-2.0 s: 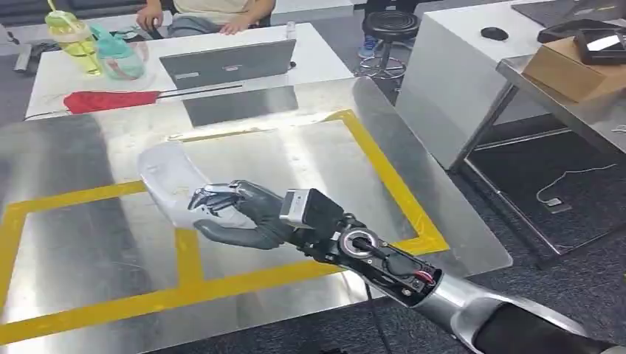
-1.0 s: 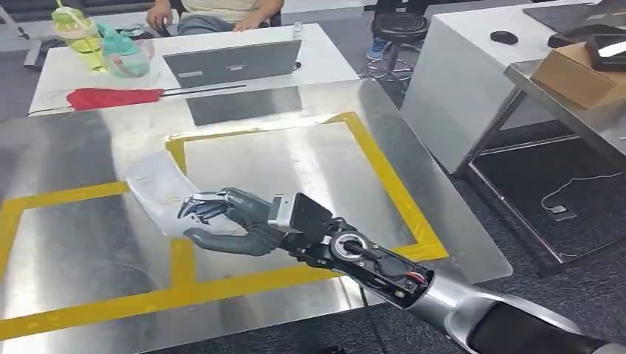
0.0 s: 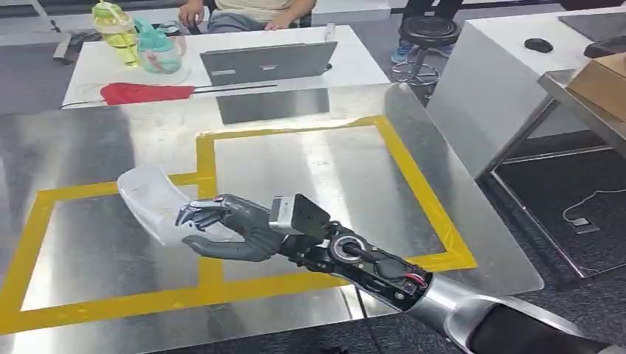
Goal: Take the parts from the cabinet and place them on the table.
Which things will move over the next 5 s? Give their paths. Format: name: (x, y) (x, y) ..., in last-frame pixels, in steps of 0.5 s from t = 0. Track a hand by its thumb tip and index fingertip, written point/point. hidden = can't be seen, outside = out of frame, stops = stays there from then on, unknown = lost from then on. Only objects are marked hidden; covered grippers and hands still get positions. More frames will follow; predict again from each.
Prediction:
white plastic shell part: (164, 207) (153, 210) (149, 214) (145, 218) (142, 222) (134, 229) (129, 233) (128, 234) (127, 236) (126, 238) (121, 242)
teal water bottle: (158, 50) (155, 53) (174, 50) (194, 48) (213, 45) (216, 46) (225, 46) (243, 45) (260, 44) (266, 43) (293, 42)
five-fingered robot hand: (183, 240)/(176, 224) (172, 242)/(165, 226) (172, 244)/(165, 228) (173, 246)/(165, 230) (173, 248)/(164, 232) (164, 256)/(155, 240) (159, 260)/(150, 245) (160, 261)/(150, 246) (160, 262)/(151, 246) (159, 264)/(151, 247) (155, 268)/(145, 252)
human hand on the left: (202, 19)/(193, 26) (201, 22)/(191, 28) (218, 20)/(209, 26) (236, 18)/(227, 24) (254, 16)/(246, 22) (259, 15)/(250, 22) (269, 14)/(260, 21) (287, 14)/(277, 20) (305, 13)/(295, 19) (316, 11)/(306, 17) (341, 12)/(332, 18)
human hand on the right: (270, 23)/(264, 29) (266, 23)/(261, 29) (285, 24)/(279, 30) (303, 24)/(298, 30) (322, 24)/(316, 30) (325, 24)/(319, 30) (334, 25)/(328, 31) (351, 26)/(345, 31) (368, 26)/(362, 32) (377, 24)/(371, 30) (405, 28)/(398, 34)

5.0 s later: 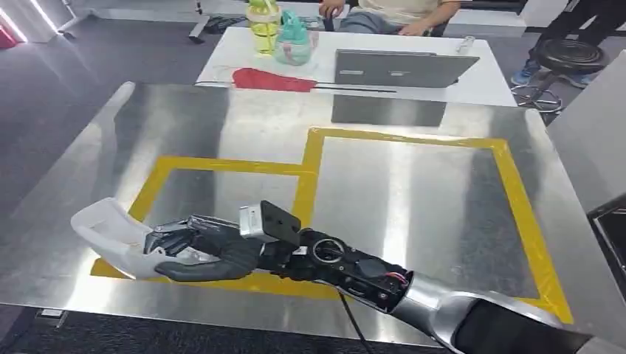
white plastic shell part: (121, 242) (128, 239) (119, 243) (127, 241) (117, 246) (130, 214) (108, 197) (82, 212) (88, 223) (135, 206) (171, 184)
teal water bottle: (293, 42) (309, 41) (334, 42) (355, 43) (374, 44) stops
five-fingered robot hand: (155, 268)/(145, 252) (160, 265)/(150, 250) (152, 270)/(142, 254) (158, 267)/(150, 252) (151, 272)/(141, 257) (142, 263)/(130, 251) (109, 263)/(96, 251) (86, 282)/(68, 273) (92, 290)/(71, 281) (130, 267)/(112, 258) (162, 244)/(146, 234)
human hand on the left: (341, 12)/(332, 18) (363, 10)/(352, 17) (385, 13)/(375, 20) (411, 11)/(399, 19) (416, 24)/(406, 30) (421, 29)/(411, 33) stops
human hand on the right: (405, 28)/(398, 34) (427, 27)/(419, 33) (453, 28)/(445, 34) (471, 32)/(463, 39) (468, 45)/(458, 51) (478, 43)/(468, 49) (486, 43)/(477, 50) stops

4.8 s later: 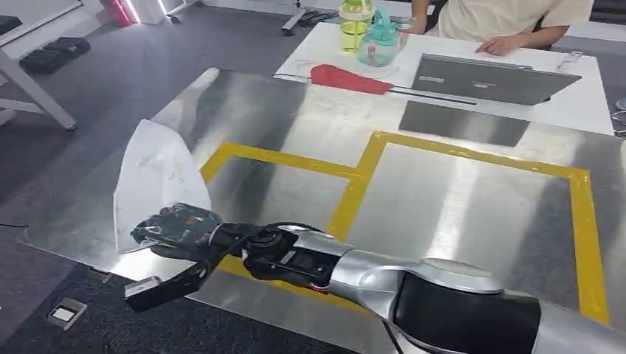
white plastic shell part: (158, 187) (189, 180) (221, 176) (232, 176) (240, 174) (250, 171) (266, 169) (270, 169) (275, 175) stops
five-fingered robot hand: (150, 248)/(134, 238) (180, 239)/(163, 228) (209, 230)/(194, 219) (221, 228)/(206, 217) (228, 226)/(213, 214) (240, 223)/(223, 209) (255, 220)/(238, 205) (260, 218)/(240, 199) (259, 217)/(237, 194) (241, 190)/(222, 159) (210, 144)/(198, 104)
human hand on the left: (424, 29)/(414, 34) (424, 29)/(414, 34) (424, 29)/(414, 34) (424, 29)/(414, 34) (424, 29)/(414, 34) (426, 4)/(411, 4) (394, 20)/(377, 21) (407, 22)/(392, 22) (401, 22)/(385, 25) (389, 21)/(371, 26) (396, 16)/(379, 20)

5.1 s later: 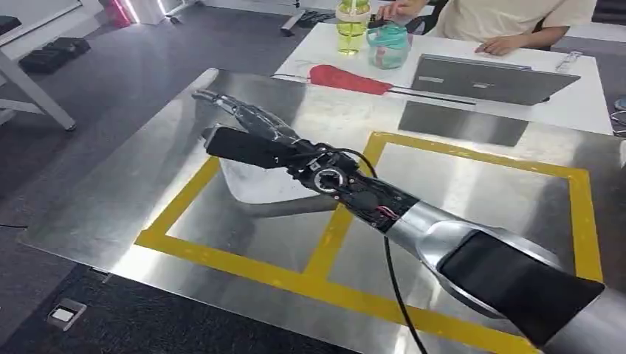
white plastic shell part: (279, 177) (282, 177) (285, 177) (286, 177) (289, 177) (292, 178) (289, 175) (280, 169) (285, 158) (277, 144) (279, 133)
teal water bottle: (388, 46) (388, 46) (387, 46) (388, 46) (390, 47) (392, 48) (391, 48) (389, 46) (395, 42) (386, 34) (386, 30)
five-fingered robot hand: (203, 135)/(193, 93) (268, 159)/(231, 75) (344, 210)/(297, 77) (403, 267)/(364, 99) (413, 273)/(369, 101) (423, 279)/(374, 104) (428, 280)/(377, 103) (432, 278)/(377, 101) (444, 278)/(391, 99) (432, 271)/(376, 98) (430, 271)/(373, 99)
human hand on the left: (397, 15)/(380, 19) (418, 29)/(404, 33) (430, 37)/(419, 42) (431, 37)/(419, 42) (433, 38)/(421, 44) (435, 39)/(423, 45) (434, 38)/(423, 44) (433, 37)/(421, 42) (440, 35)/(428, 40) (431, 29)/(419, 33) (430, 25)/(417, 29)
human hand on the right: (484, 45)/(474, 51) (484, 46)/(474, 51) (483, 46)/(473, 52) (484, 46)/(474, 52) (486, 47)/(476, 54) (487, 48)/(478, 55) (487, 48)/(477, 55) (485, 47)/(476, 53) (491, 44)/(482, 50) (480, 37)/(471, 42) (478, 33)/(469, 38)

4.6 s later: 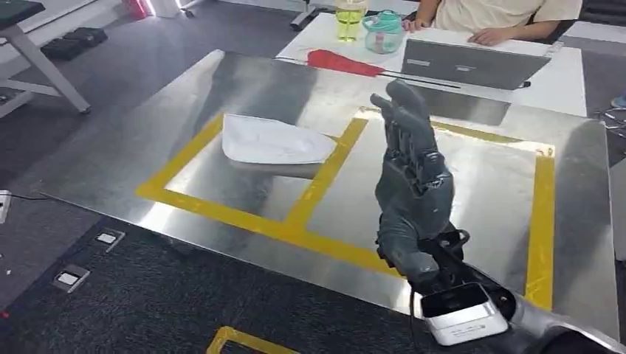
white plastic shell part: (275, 141) (280, 131) (286, 121) (290, 113) (290, 113) (282, 114) (256, 118) (229, 121) (179, 133) (131, 145) (75, 166)
teal water bottle: (383, 32) (387, 29) (390, 26) (392, 23) (392, 23) (390, 19) (358, 19) (327, 17) (264, 22) (206, 26) (137, 35)
five-fingered robot hand: (428, 270)/(372, 98) (430, 271)/(373, 99) (432, 272)/(375, 101) (433, 272)/(376, 102) (431, 268)/(376, 105) (435, 264)/(382, 107) (424, 262)/(371, 107) (440, 266)/(388, 106) (434, 264)/(381, 104) (447, 264)/(398, 102) (451, 261)/(402, 97)
human hand on the left: (428, 27)/(416, 31) (431, 25)/(418, 29) (433, 22)/(420, 26) (434, 20)/(422, 23) (435, 20)/(422, 23) (435, 14)/(423, 18) (400, 14)/(388, 18) (369, 11)/(357, 16) (303, 15)/(292, 20) (247, 16)/(235, 21) (177, 23)/(165, 28)
human hand on the right: (477, 35)/(468, 40) (479, 32)/(469, 37) (480, 30)/(470, 35) (481, 27)/(472, 32) (482, 27)/(472, 32) (483, 22)/(473, 28) (450, 21)/(440, 26) (417, 17)/(408, 23) (353, 16)/(345, 22) (296, 14)/(289, 21) (229, 18)/(223, 25)

